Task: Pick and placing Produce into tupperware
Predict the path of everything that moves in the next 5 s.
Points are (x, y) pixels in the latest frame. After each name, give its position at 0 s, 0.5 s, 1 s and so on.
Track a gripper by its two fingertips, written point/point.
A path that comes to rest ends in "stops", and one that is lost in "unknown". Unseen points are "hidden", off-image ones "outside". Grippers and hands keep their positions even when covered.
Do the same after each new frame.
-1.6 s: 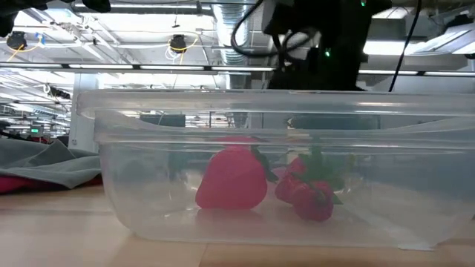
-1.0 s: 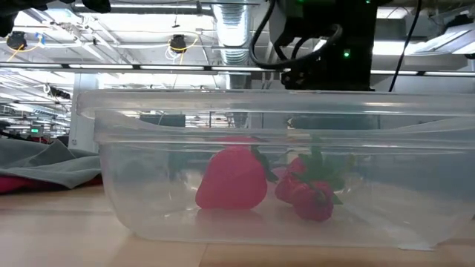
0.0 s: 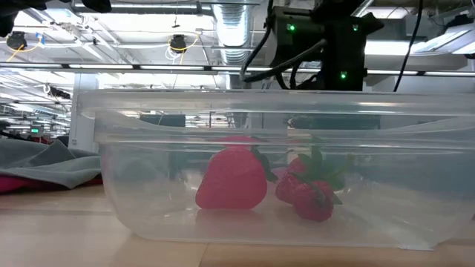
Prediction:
robot's right gripper: (335, 172)/(333, 168) (335, 181)/(333, 177) (338, 173)/(338, 172) (326, 172)/(323, 169) (323, 178)/(319, 176) (328, 180)/(328, 180) (315, 138)/(315, 138) (314, 80)/(314, 80) (308, 76)/(305, 83) (329, 161)/(327, 159) (296, 108)/(295, 109)

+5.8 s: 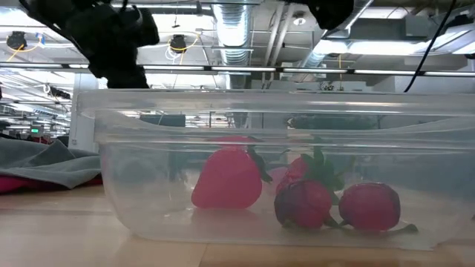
dark blueberry: hidden hidden hidden hidden hidden hidden hidden hidden (194, 119) (189, 95) (185, 70)
robot's left gripper: (159, 107)/(156, 102) (167, 141)/(165, 141) (170, 140)/(166, 143) (168, 164)/(162, 168) (175, 168)/(169, 171) (175, 169)/(171, 171) (170, 182)/(167, 184) (175, 179)/(174, 179) (198, 149)/(196, 148) (197, 106)/(193, 101) (189, 45)/(180, 33)

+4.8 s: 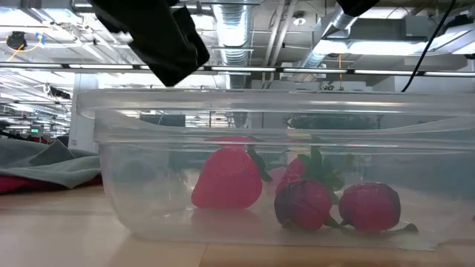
dark blueberry: (183, 65) (189, 76) (195, 123) (195, 208) (187, 210) stops
robot's left gripper: (191, 63)/(183, 53) (190, 87)/(180, 76) (215, 102)/(200, 87) (232, 104)/(204, 75) (261, 37)/(236, 3) outside (145, 16)/(130, 1) (144, 18)/(128, 6) (143, 25)/(127, 12) (144, 17)/(129, 4) (144, 17)/(129, 4)
robot's right gripper: outside outside outside outside outside/(300, 4) outside/(319, 6) (334, 78)/(331, 81) (339, 130)/(330, 134) (314, 134)/(306, 136) (308, 153)/(302, 153) (318, 173)/(310, 172)

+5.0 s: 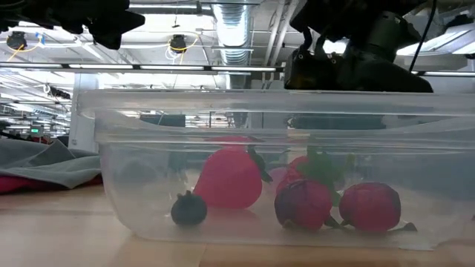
round red fruit: hidden hidden hidden (364, 182) (364, 182) (364, 182) (364, 182) (360, 175) (317, 132) (299, 64) (288, 118)
robot's left gripper: (144, 17)/(129, 4) (144, 17)/(129, 4) (143, 19)/(129, 6) (143, 21)/(128, 8) (143, 21)/(128, 8) (143, 22)/(128, 9) (143, 22)/(128, 9) (143, 22)/(128, 9) (143, 23)/(128, 9) (142, 24)/(128, 8) (138, 51)/(124, 37)
robot's right gripper: (318, 173)/(310, 172) (319, 183)/(314, 183) (323, 172)/(320, 172) (340, 144)/(331, 148) (338, 160)/(333, 164) (342, 170)/(338, 174) (345, 183)/(342, 185) (343, 184)/(343, 184) (291, 130)/(291, 130) (261, 37)/(261, 37) (247, 87)/(247, 93)

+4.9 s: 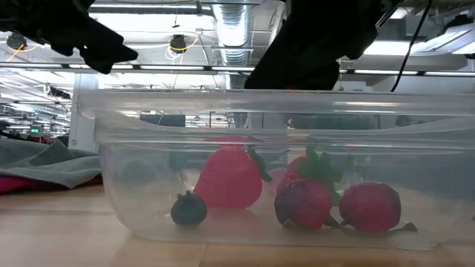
round red fruit: (291, 99) (274, 194) (281, 191) stops
robot's left gripper: (137, 53)/(123, 40) (142, 48)/(131, 35) (144, 45)/(134, 33) (142, 51)/(132, 39) (145, 58)/(135, 47) stops
robot's right gripper: (252, 88)/(252, 92) (251, 88)/(250, 101) (307, 108)/(304, 109) (304, 126)/(301, 119) (321, 143)/(314, 139) (331, 146)/(314, 138) (342, 143)/(317, 137) (303, 127)/(302, 130) (321, 148)/(309, 134) (322, 152)/(310, 138) (321, 156)/(310, 144)

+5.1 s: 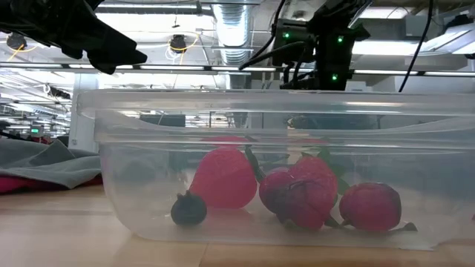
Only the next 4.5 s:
robot's right gripper: (321, 157)/(311, 144) (316, 156)/(307, 146) (313, 156)/(305, 147) (311, 156)/(304, 148) (317, 167)/(310, 158) (317, 165)/(314, 162) (321, 166)/(317, 163) (308, 150)/(304, 149) (307, 83)/(300, 95) outside/(328, 34)

